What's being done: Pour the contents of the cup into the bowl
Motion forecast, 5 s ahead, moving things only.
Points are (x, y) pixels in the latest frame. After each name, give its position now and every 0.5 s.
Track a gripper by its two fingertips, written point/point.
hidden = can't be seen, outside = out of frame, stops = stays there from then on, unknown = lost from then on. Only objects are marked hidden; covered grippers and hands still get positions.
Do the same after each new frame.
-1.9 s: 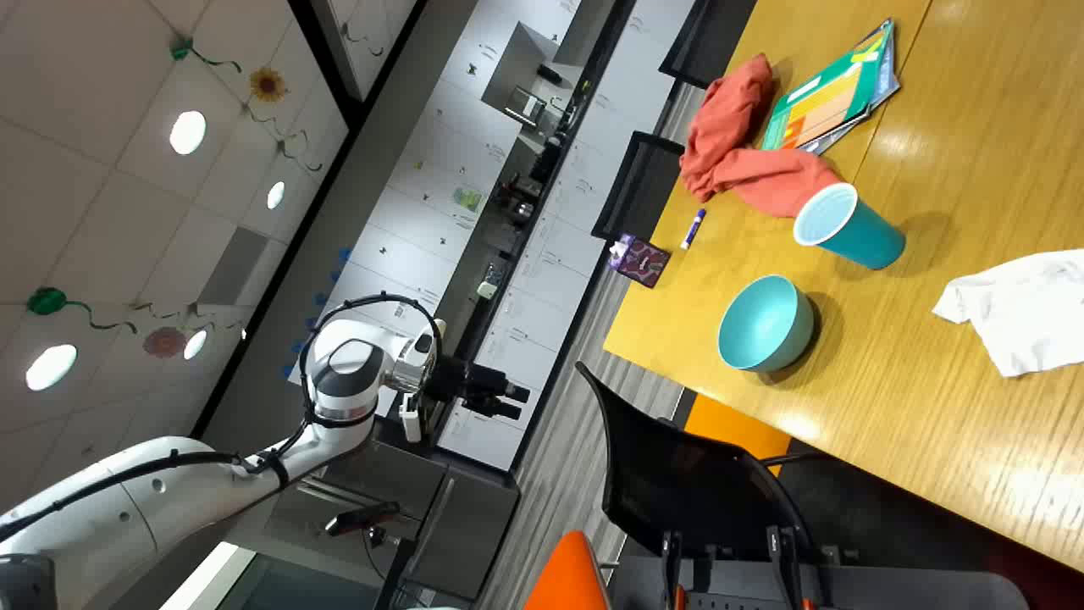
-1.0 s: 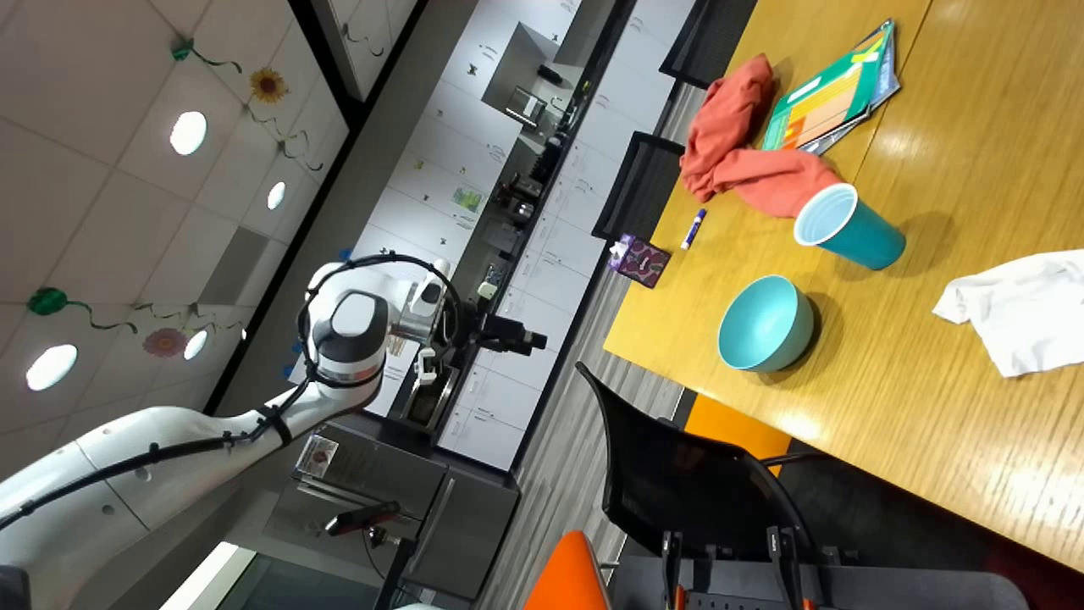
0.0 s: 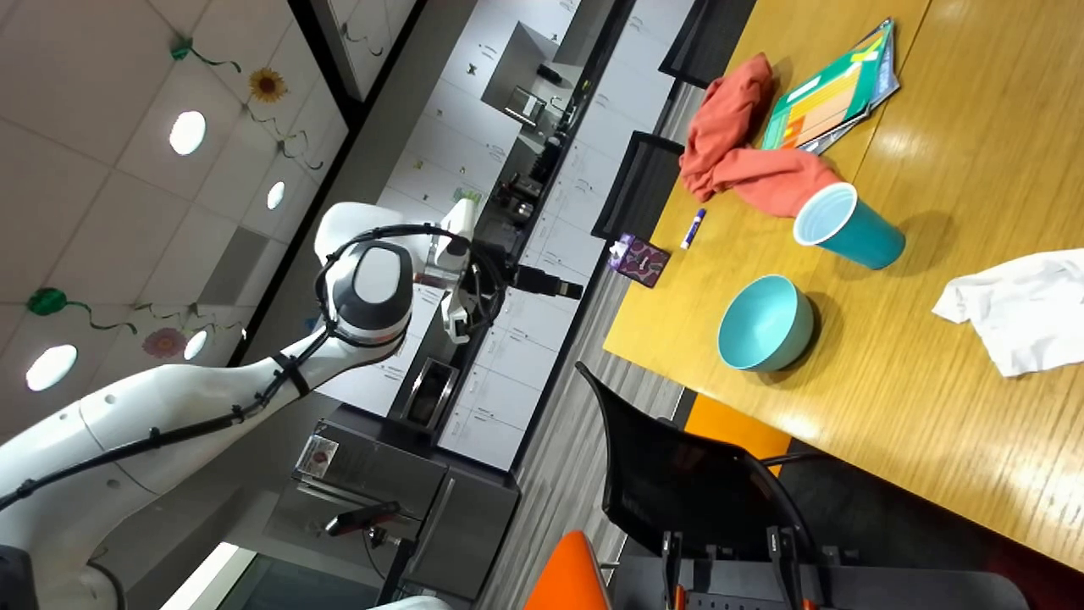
blue plastic cup: (850, 227) (850, 227) (850, 227) (850, 227) (850, 227) (850, 227) (850, 227) (853, 226) (834, 233) (805, 245) (778, 262)
gripper: (581, 290)/(560, 285) (648, 221)/(619, 211) (742, 214)/(709, 199) (808, 234)/(773, 212) (811, 235)/(776, 214) (842, 245)/(805, 224) (875, 244)/(840, 226) (879, 237)/(867, 231) (863, 225)/(862, 224) (815, 230)/(814, 230) (768, 254)/(767, 255)

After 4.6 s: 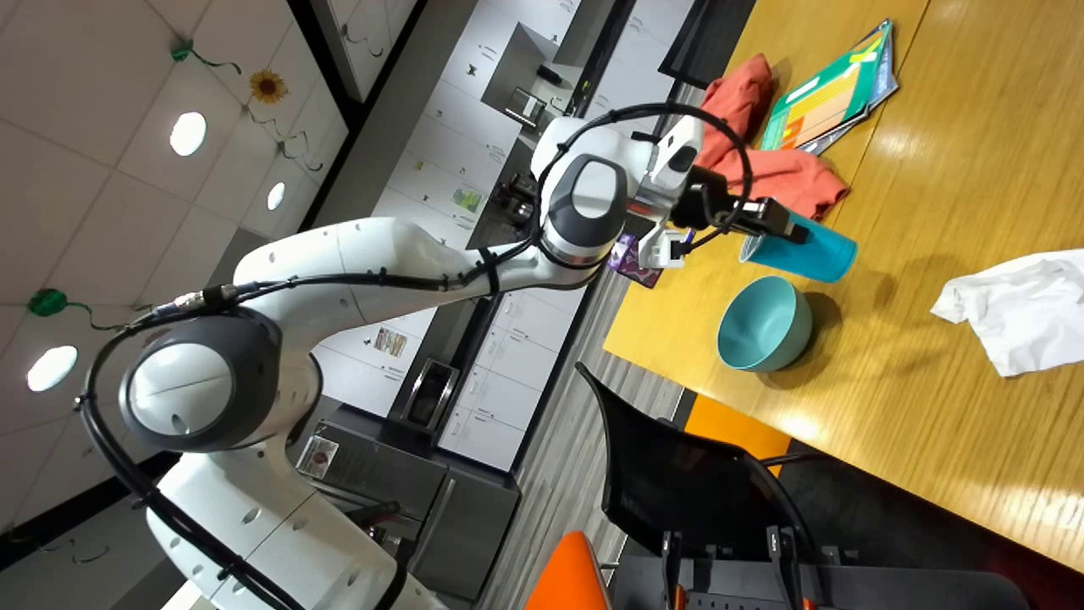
blue plastic cup: (799, 247) (773, 266) (751, 281) (757, 280) (760, 280) (751, 281) (744, 275) (739, 269) (725, 263) (723, 254) (748, 224)
gripper: (805, 235)/(804, 235) (761, 259)/(760, 260) (745, 267)/(745, 268) (751, 264)/(750, 265) (747, 269)/(748, 270) (729, 273)/(730, 273) (724, 262)/(725, 262) (718, 260)/(720, 260) (699, 258)/(701, 258) (695, 250)/(696, 250) (720, 216)/(721, 216)

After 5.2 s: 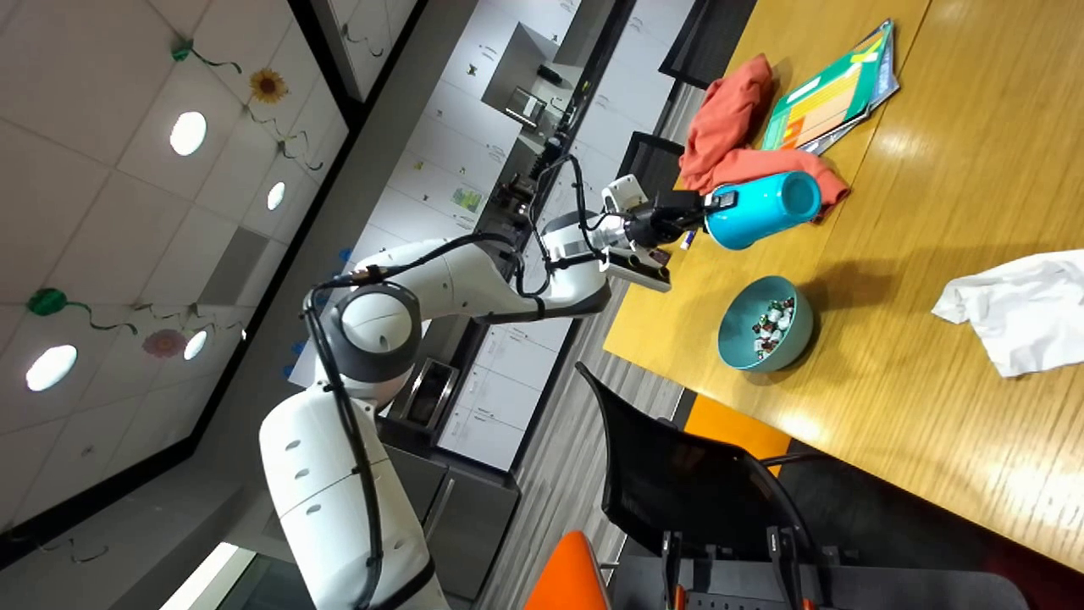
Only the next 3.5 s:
blue plastic cup: (762, 208) (771, 208) (779, 208) (789, 208) (803, 205) (816, 204) (825, 208) (832, 212)
gripper: (738, 199)/(739, 200) (775, 183)/(775, 184) (776, 185)/(776, 186) (780, 200)/(779, 201) (801, 185)/(800, 185) (826, 192)/(825, 192) (831, 196)/(830, 196) (849, 198)/(838, 201)

